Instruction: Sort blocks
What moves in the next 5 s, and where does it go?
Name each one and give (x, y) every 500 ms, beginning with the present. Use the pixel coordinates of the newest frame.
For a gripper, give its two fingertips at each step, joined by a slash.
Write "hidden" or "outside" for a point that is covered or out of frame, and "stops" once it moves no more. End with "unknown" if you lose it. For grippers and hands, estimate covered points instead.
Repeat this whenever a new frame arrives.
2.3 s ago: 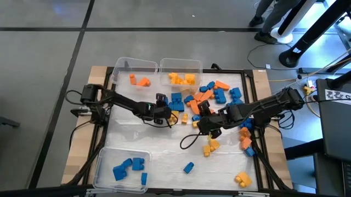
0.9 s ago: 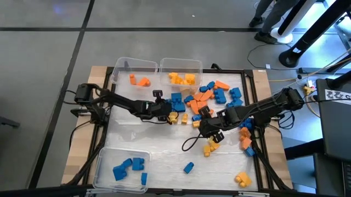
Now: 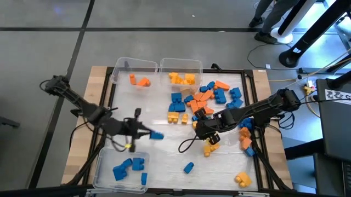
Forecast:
small blue block: (157, 136) (138, 157) (133, 161) (136, 172) (132, 178) stops
yellow block: (196, 124) (196, 125) (196, 125) hidden hidden hidden hidden hidden hidden hidden (185, 68)
robot's left gripper: (155, 133)/(155, 133) (137, 155)/(137, 155) (132, 159)/(132, 159) (131, 157)/(131, 161) (133, 155)/(132, 159) (136, 152)/(135, 156) (137, 150)/(136, 155) (138, 149)/(137, 153) (143, 142)/(142, 147) (147, 133)/(148, 137) (150, 126)/(151, 130)
robot's right gripper: (200, 130)/(197, 125) (199, 130)/(196, 124) (199, 129)/(196, 123) (197, 127)/(195, 122) (201, 125)/(199, 120) (201, 126)/(199, 121) (201, 126)/(200, 123) (197, 127)/(196, 124) (185, 118)/(183, 114) (182, 86)/(181, 81) (189, 70)/(189, 65)

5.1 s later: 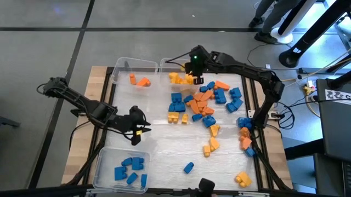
yellow block: (185, 68) (176, 70) (170, 72) stops
narrow yellow block: (185, 119) (185, 119) (185, 119) (185, 119) (185, 119) (185, 119) (185, 119) (186, 117) (187, 114) stops
robot's left gripper: (151, 125)/(151, 129) (167, 129)/(167, 134) (175, 139)/(174, 144) (178, 132)/(178, 136) (185, 126)/(184, 130) (184, 123)/(183, 126) (186, 119)/(186, 122) (185, 114)/(184, 118) (184, 110)/(184, 111) (185, 111)/(185, 111) (188, 114)/(188, 114)
robot's right gripper: (189, 70)/(189, 65) (189, 72)/(189, 64) (192, 75)/(191, 67) (196, 82)/(194, 74) (193, 87)/(190, 79) (189, 99)/(185, 90) (188, 109)/(183, 101) (190, 120)/(185, 112) (193, 136)/(186, 128) (195, 139)/(189, 131) (202, 133)/(196, 125)

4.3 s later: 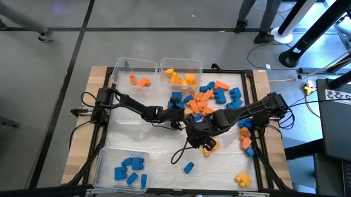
narrow yellow block: (188, 112) (189, 113) (191, 114) (187, 103) (184, 92) (180, 81) (181, 83) (183, 86) stops
small blue block: (197, 117) (197, 118) (197, 118) (197, 118) (197, 118) (197, 118) hidden hidden hidden hidden (177, 109)
robot's left gripper: (184, 110)/(184, 110) (186, 114)/(186, 114) (189, 112)/(189, 112) (184, 90)/(184, 90) (175, 71)/(175, 71) (175, 73)/(178, 76) (179, 81)/(181, 85) (176, 89)/(178, 93) (176, 95)/(177, 100) (176, 104)/(178, 109) (170, 117)/(170, 122)
robot's right gripper: (194, 139)/(187, 131) (198, 138)/(192, 130) (208, 127)/(202, 119) (208, 126)/(202, 118) (208, 126)/(202, 118) (203, 124)/(197, 116) (203, 124)/(197, 117) (199, 123)/(193, 117) (199, 121)/(195, 115) (198, 120)/(195, 117) (183, 115)/(181, 110)

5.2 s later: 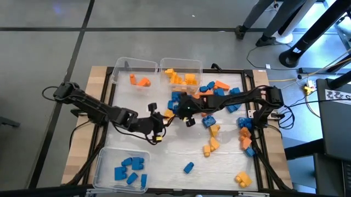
small blue block: (177, 109) (175, 109) (173, 109) (170, 110) (167, 109) (167, 110) (166, 110) (164, 112) (157, 121) (137, 151) (136, 163)
robot's left gripper: (169, 120)/(170, 124) (167, 114)/(168, 118) (161, 103)/(162, 107) (163, 115)/(164, 119) (165, 112)/(167, 116) (166, 111)/(167, 114) (167, 112)/(167, 112) (166, 114)/(166, 114) (156, 123)/(156, 123) (130, 155)/(130, 155) (133, 164)/(133, 165)
robot's right gripper: (177, 112)/(176, 108) (175, 111)/(174, 106) (176, 116)/(174, 111) (169, 114)/(168, 108) (167, 113)/(166, 108) (166, 114)/(165, 108) (167, 114)/(165, 108) (168, 116)/(166, 106) (183, 118)/(179, 109) (193, 144)/(186, 135) (196, 162)/(188, 154)

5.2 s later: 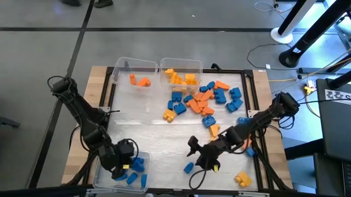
small blue block: (138, 166) (145, 165) stops
small blue block: (189, 167) (189, 167) (189, 167) (188, 167) (177, 158) (165, 147) (155, 129) (153, 121) (151, 131) (148, 148) (145, 162)
robot's left gripper: (133, 164)/(133, 167) (133, 164)/(133, 169) (133, 164)/(133, 169) (134, 166)/(133, 170) (138, 166)/(137, 170) (144, 166)/(142, 171) (153, 145)/(153, 150) (150, 135)/(150, 139) (147, 128)/(148, 133) (141, 122)/(142, 126) (140, 120)/(141, 125)
robot's right gripper: (195, 164)/(187, 156) (193, 168)/(186, 162) (193, 172)/(185, 166) (190, 169)/(185, 165) (183, 163)/(179, 159) (168, 149)/(163, 144) (155, 129)/(152, 123) (155, 122)/(152, 117) (154, 126)/(152, 121) (150, 148)/(147, 142) (145, 165)/(142, 160)

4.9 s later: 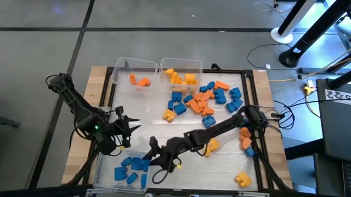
small blue block: (145, 162) (142, 163) (135, 164) (128, 167) stops
robot's left gripper: (140, 120)/(141, 125) (140, 120)/(141, 125) (140, 120)/(141, 125) (140, 120)/(141, 125) (141, 118)/(142, 123) (142, 115)/(143, 119) stops
robot's right gripper: (147, 164)/(143, 159) (145, 164)/(142, 160) (147, 166)/(141, 158) (171, 157)/(164, 148) (213, 161)/(207, 151) (239, 174)/(237, 162) (239, 166)/(244, 157) (239, 180)/(242, 170) (247, 181)/(249, 172) stops

